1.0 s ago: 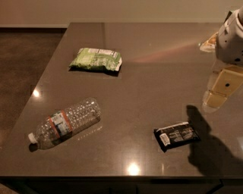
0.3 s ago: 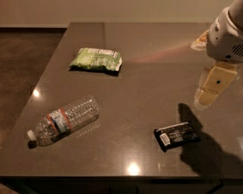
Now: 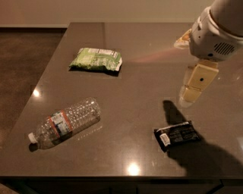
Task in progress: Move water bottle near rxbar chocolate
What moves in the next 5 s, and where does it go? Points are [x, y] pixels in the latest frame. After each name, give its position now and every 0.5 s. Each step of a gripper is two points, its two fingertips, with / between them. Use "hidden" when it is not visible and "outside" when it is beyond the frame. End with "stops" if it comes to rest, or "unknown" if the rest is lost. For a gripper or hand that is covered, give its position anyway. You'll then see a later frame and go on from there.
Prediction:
clear plastic water bottle: [66, 123] [65, 122] [65, 120] [65, 121] [66, 123] [66, 122] [67, 122] [82, 114] [104, 105] [123, 104] [137, 105]
robot gripper: [184, 105]/[175, 45] [155, 108]/[142, 49] [126, 114]/[110, 57] [107, 123]/[94, 66] [95, 133]/[84, 80] [91, 135]/[81, 90] [88, 127]/[83, 102] [102, 119]/[98, 97] [121, 111]/[119, 91] [141, 112]/[136, 91] [155, 113]/[150, 92]

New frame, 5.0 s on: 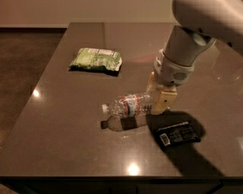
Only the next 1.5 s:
clear plastic water bottle: [137, 105] [143, 108] [149, 111] [151, 112]
robot gripper: [155, 113]/[150, 92] [162, 116]/[154, 95] [168, 119]/[159, 98] [176, 128]/[156, 88]

